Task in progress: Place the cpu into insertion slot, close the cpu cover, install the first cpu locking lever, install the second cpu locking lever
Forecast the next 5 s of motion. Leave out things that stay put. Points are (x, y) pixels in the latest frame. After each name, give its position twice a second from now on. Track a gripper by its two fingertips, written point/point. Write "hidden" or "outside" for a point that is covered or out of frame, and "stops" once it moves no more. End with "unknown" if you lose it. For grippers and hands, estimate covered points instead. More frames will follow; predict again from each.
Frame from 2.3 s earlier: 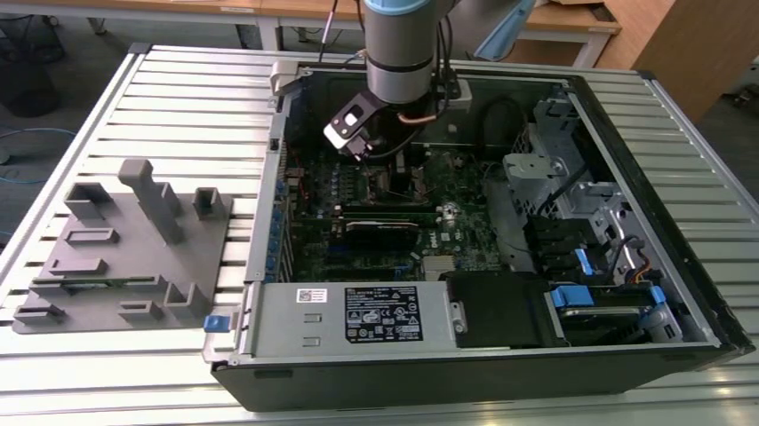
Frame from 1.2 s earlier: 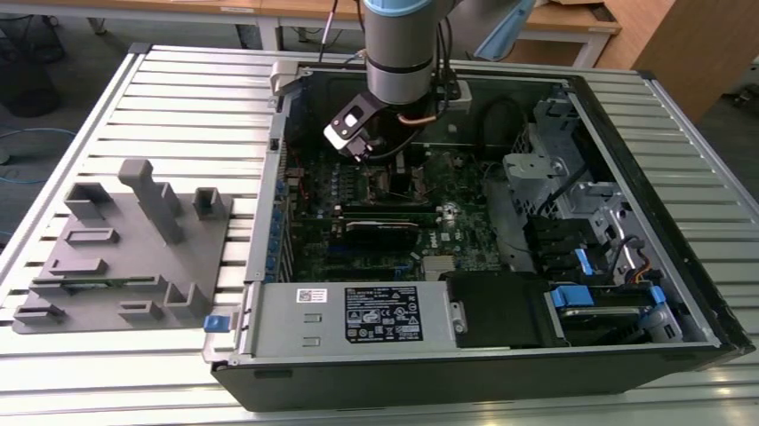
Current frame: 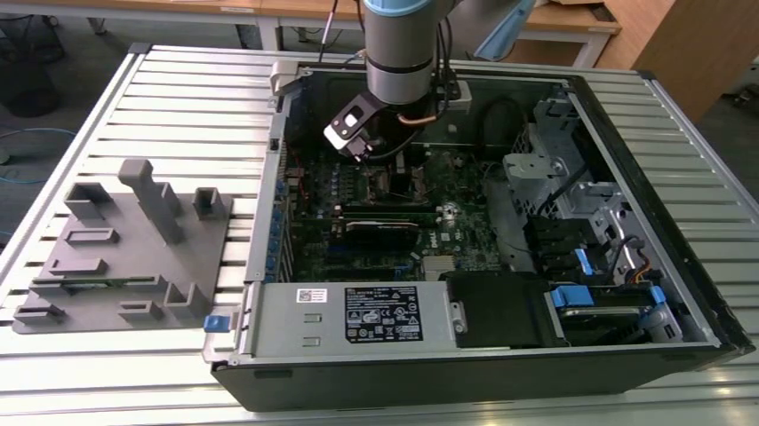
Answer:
gripper: (397, 207)/(394, 186) (397, 208)/(394, 184) (397, 209)/(394, 182) (397, 207)/(394, 180) (398, 203)/(395, 176) (399, 200)/(395, 173) (400, 196)/(396, 169) (400, 193)/(396, 166) stops

